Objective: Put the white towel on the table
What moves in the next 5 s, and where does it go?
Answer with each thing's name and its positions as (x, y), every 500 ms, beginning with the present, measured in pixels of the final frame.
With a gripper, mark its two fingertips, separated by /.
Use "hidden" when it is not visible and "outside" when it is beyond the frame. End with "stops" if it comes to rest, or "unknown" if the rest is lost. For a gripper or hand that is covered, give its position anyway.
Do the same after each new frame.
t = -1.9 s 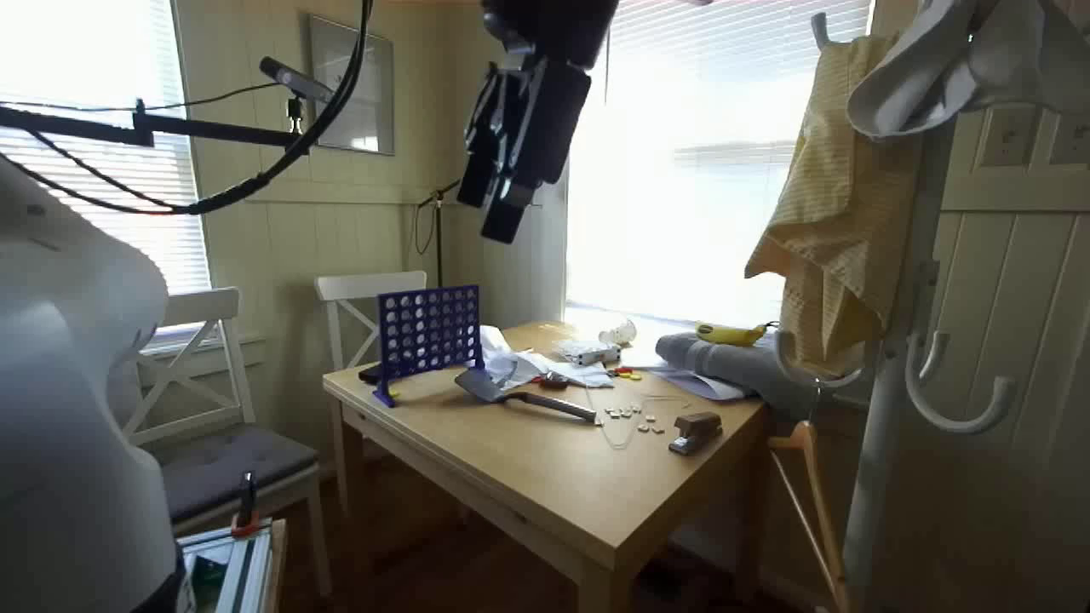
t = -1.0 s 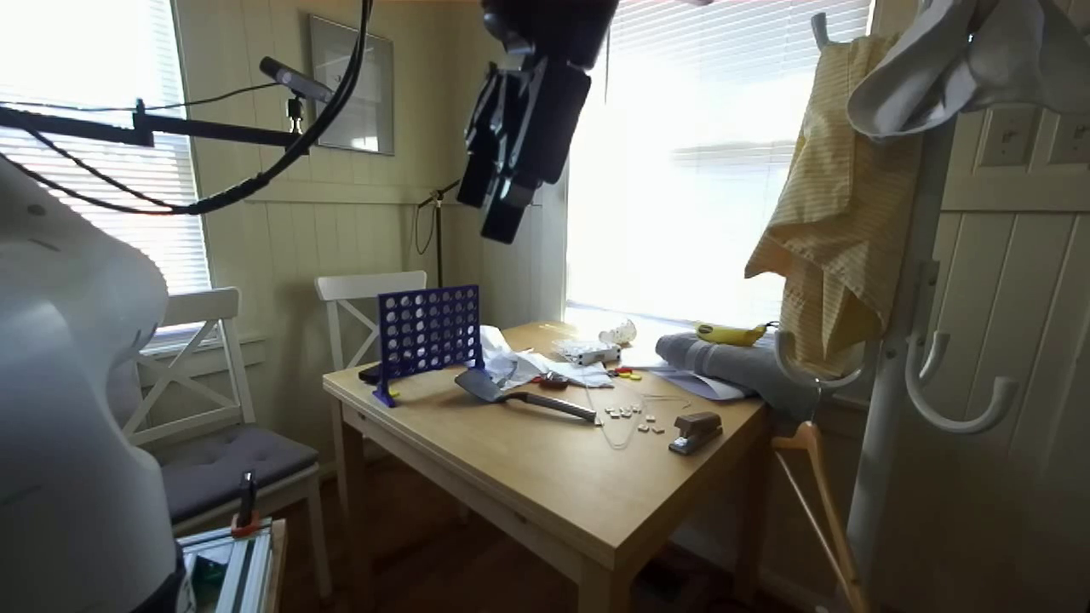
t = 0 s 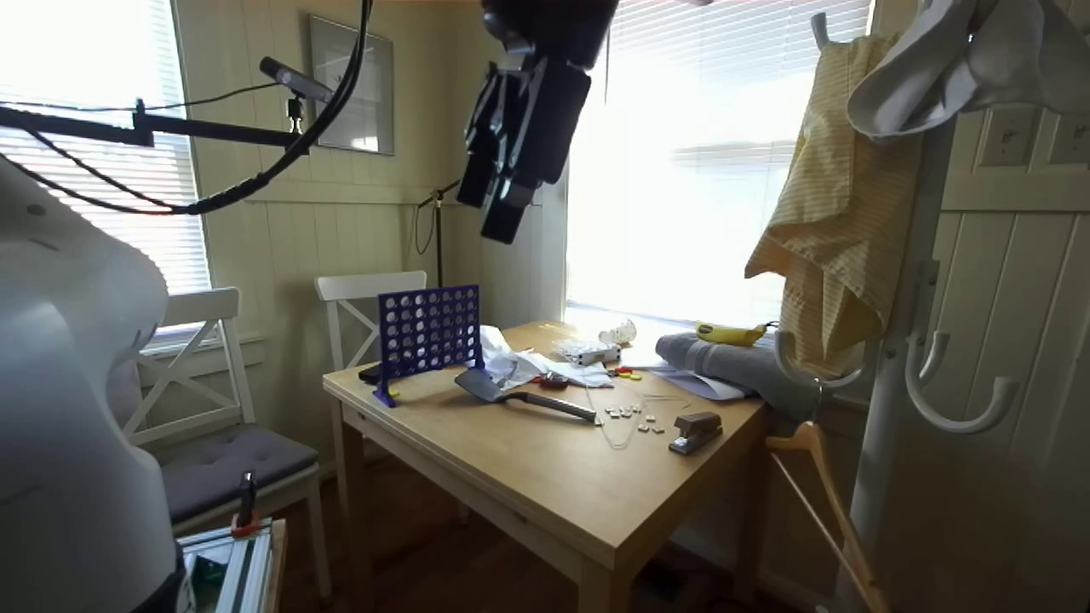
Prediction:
wooden clothes hanger: (824, 507) (820, 506) (806, 506) (807, 507) (807, 507) (793, 503) (796, 498) (790, 492) (788, 487) stops
gripper: (495, 239)/(471, 209) (495, 239)/(471, 209) (495, 239)/(471, 209) (519, 236)/(492, 208) (662, 107)/(617, 100) (696, 47)/(649, 48) (698, 49)/(651, 49) (857, 37)/(796, 21) (891, 39)/(835, 12) outside outside

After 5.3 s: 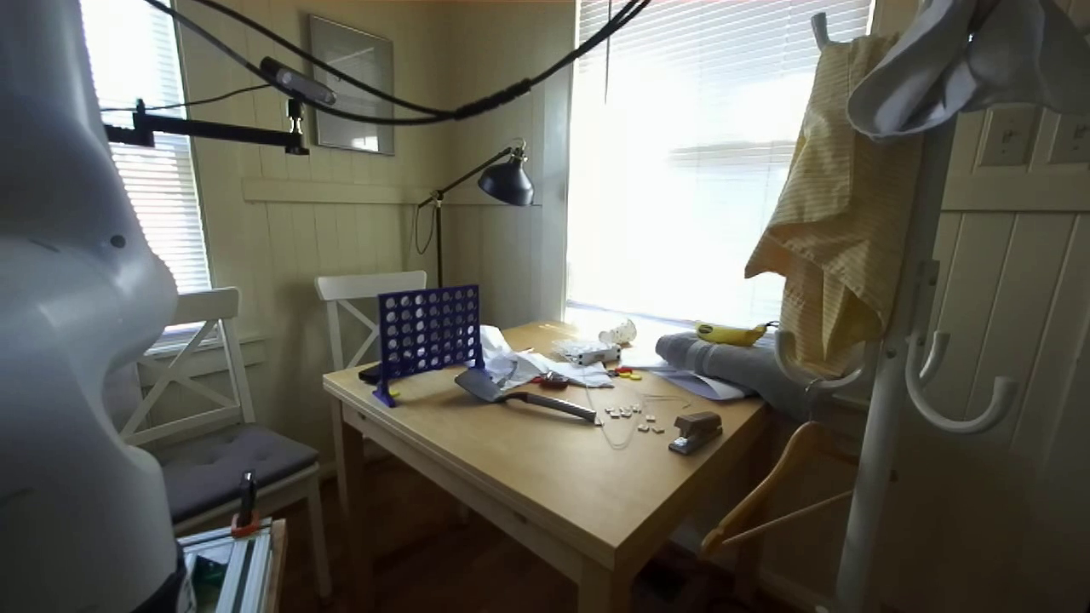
white towel: (974, 61) (974, 61) (972, 60) (966, 58) (837, 80) (574, 172) (553, 204) (524, 238) (451, 316) (500, 371) (486, 378)
gripper: outside (962, 7)/outside (937, 0)/outside outside (744, 19)/(741, 17) (610, 16)/(607, 13) (608, 18)/(605, 15) (512, 121)/(510, 118) (462, 209)/(460, 206) (485, 245)/(482, 243) (517, 268)/(514, 267)

